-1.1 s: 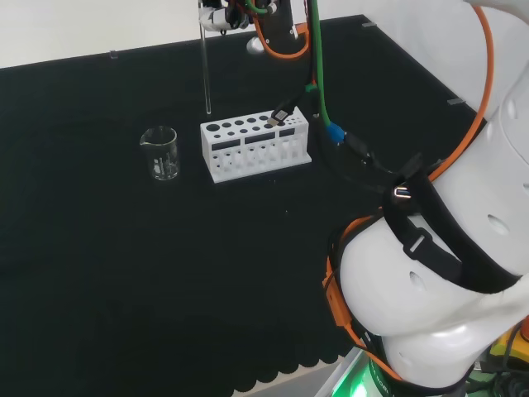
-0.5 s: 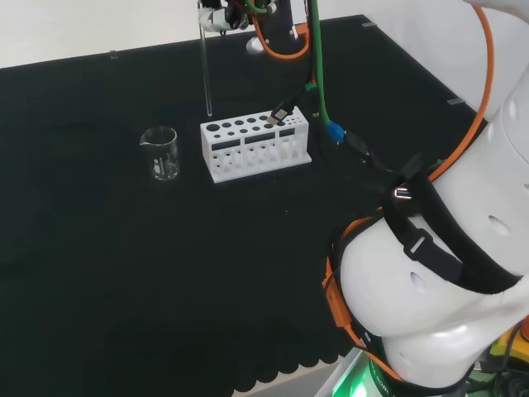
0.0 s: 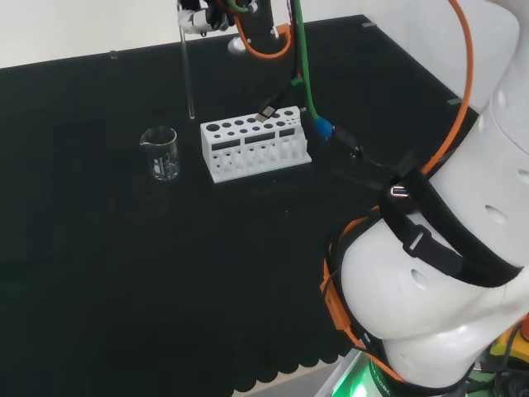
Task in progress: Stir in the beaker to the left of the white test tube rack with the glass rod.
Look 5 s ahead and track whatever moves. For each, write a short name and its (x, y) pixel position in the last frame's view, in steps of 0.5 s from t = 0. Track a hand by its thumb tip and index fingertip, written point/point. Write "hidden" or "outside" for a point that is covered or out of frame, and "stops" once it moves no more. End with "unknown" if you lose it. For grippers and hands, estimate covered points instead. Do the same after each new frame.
glass rod: (185, 60) (174, 65) (164, 69) (158, 78) (154, 91) (151, 104) (146, 108) (149, 105) (158, 106) (154, 111) (141, 107)
five-fingered robot hand: (184, 26)/(180, 17) (172, 29)/(168, 21) (160, 33)/(157, 25) (154, 43)/(150, 35) (150, 57)/(146, 49) (147, 71)/(143, 63) (142, 75)/(138, 67) (144, 72)/(140, 64) (154, 73)/(149, 65) (150, 78)/(146, 70) (137, 74)/(132, 65)

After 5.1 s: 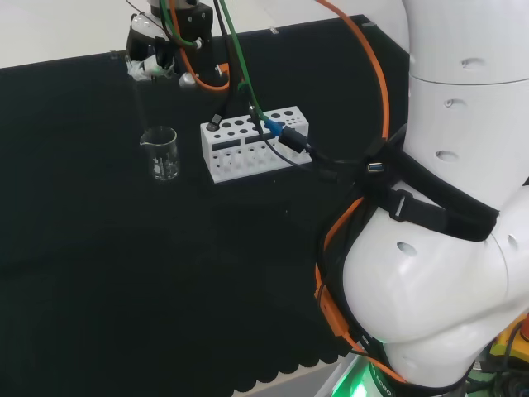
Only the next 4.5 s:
glass rod: (139, 106) (147, 107) (161, 108) (157, 108) (148, 106) (153, 104) (160, 107) (156, 112) (146, 115) (145, 115)
five-fingered robot hand: (134, 73)/(130, 65) (142, 74)/(137, 66) (156, 76)/(152, 68) (153, 76)/(149, 68) (144, 73)/(140, 65) (148, 72)/(144, 64) (157, 75)/(153, 67) (153, 80)/(149, 71) (142, 83)/(138, 75) (141, 84)/(136, 75)

